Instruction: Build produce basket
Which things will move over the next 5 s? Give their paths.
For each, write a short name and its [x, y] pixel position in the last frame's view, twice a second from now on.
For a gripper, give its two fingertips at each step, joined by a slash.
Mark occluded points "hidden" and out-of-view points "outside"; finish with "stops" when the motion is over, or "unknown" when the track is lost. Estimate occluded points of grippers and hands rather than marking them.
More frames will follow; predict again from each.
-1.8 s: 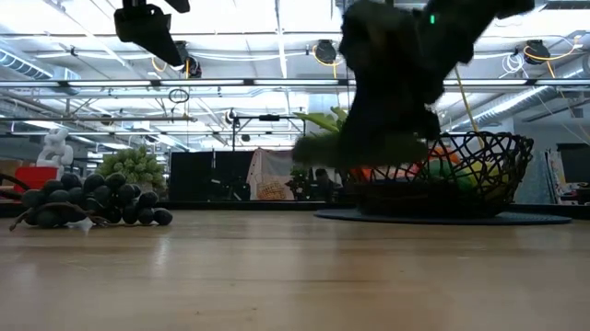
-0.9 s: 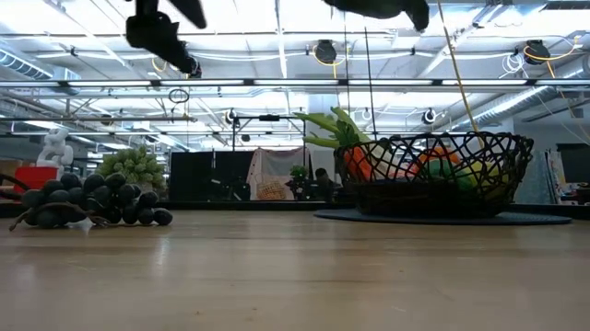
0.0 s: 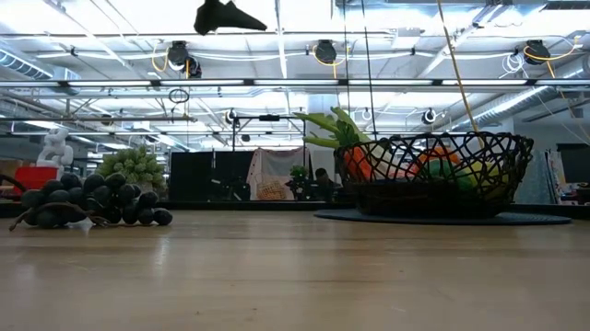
green cucumber: hidden hidden hidden hidden hidden hidden [431, 65] [464, 117] hidden hidden hidden
robot's left gripper: [268, 27]/outside [267, 35]/outside [267, 30]/outside [269, 27]/outside [266, 18]/outside [235, 44]/outside [230, 52]/[248, 7] [230, 59]/[251, 19] [227, 61]/[249, 22] [156, 91]/[174, 66] [46, 132]/[69, 110]
robot's right gripper: outside outside outside outside outside [394, 2]/[400, 12] [421, 64]/[429, 68] [454, 114]/[466, 118] [470, 141]/[486, 146] [427, 100]/[449, 117] [393, 44]/[406, 70]

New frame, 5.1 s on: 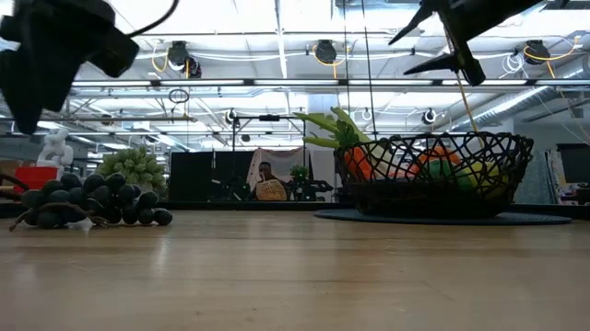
dark grape bunch: [93, 201] [93, 201] [93, 201] [93, 201] [105, 193] [117, 184] [155, 118] [198, 47] [220, 17] [209, 6] [226, 12]
robot's left gripper: [27, 132]/[53, 110] outside/[37, 148] [2, 210]/[30, 210] [12, 235]/[22, 239] [51, 212]/[51, 212] [72, 142]/[72, 142] [99, 64]/[99, 64] outside outside outside outside
robot's right gripper: [391, 45]/[404, 71] [389, 46]/[403, 73] [392, 44]/[405, 71] [391, 41]/[404, 69] [391, 33]/[403, 62] [380, 33]/[393, 63] [364, 18]/[375, 51] [374, 1]/[382, 34] outside/[419, 1] stops

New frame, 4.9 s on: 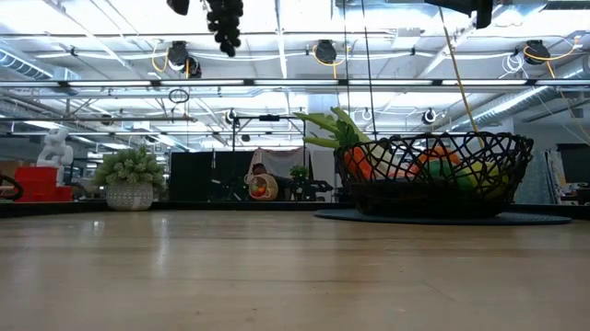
dark grape bunch: [224, 13] [233, 8] [235, 8] [235, 9] [281, 23] [337, 40] [370, 79] [400, 112] [408, 117] [399, 137] [401, 166]
robot's left gripper: outside outside outside outside outside outside [387, 26]/[387, 26] [411, 54]/[411, 54] [410, 65]/[410, 65] [408, 78]/[409, 77] [407, 69]/[418, 47]
robot's right gripper: outside outside outside/[412, 3] outside outside outside outside outside outside outside outside

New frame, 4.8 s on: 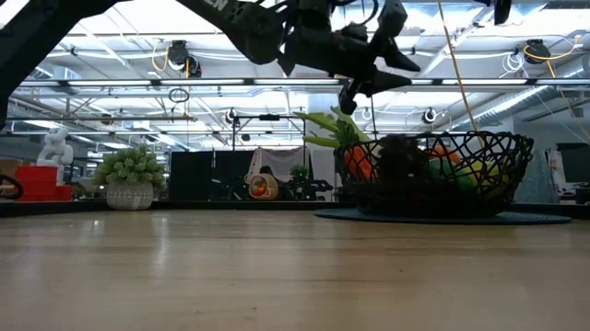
robot's left gripper: [412, 76]/[419, 65] [377, 33]/[384, 11] [271, 29]/[271, 29] [225, 16]/[225, 16] [193, 61]/[193, 61] [199, 87]/[199, 87] [196, 94]/[196, 93] [198, 89]/[198, 89] [187, 82]/[187, 82] [159, 92]/[159, 92] [151, 95]/[151, 95]
robot's right gripper: outside [417, 6]/[417, 6] outside outside [410, 23]/[410, 23] [433, 39]/[433, 39] [451, 44]/[451, 44] [460, 49]/[460, 49] [460, 83]/[460, 83] [459, 83]/[459, 83] [459, 77]/[459, 77]

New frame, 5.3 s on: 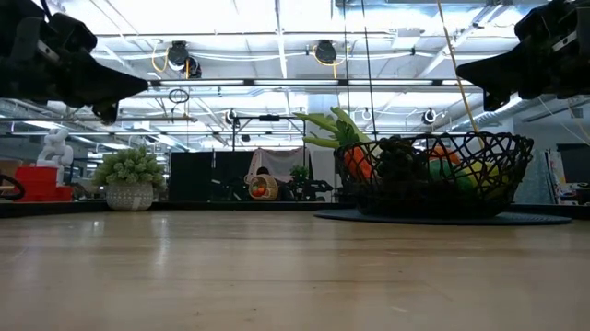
robot's left gripper: [147, 86]/[147, 85] [141, 76]/[141, 75] stops

